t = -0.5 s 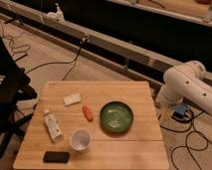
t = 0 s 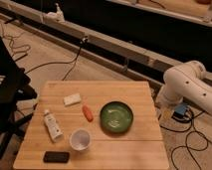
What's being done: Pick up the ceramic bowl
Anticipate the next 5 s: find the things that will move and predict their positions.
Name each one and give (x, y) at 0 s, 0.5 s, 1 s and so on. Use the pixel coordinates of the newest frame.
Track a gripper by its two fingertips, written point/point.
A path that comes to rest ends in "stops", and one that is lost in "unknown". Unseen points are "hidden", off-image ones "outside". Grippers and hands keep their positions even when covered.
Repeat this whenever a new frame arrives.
robot's right gripper: (163, 121)/(158, 101) (163, 121)/(158, 101) (163, 121)/(158, 101) (163, 121)/(158, 101) (155, 118)/(151, 99) (142, 120)/(138, 102) (138, 120)/(135, 103) (137, 122)/(132, 105) (134, 128)/(127, 111) (130, 135)/(123, 118) (126, 132)/(122, 122)

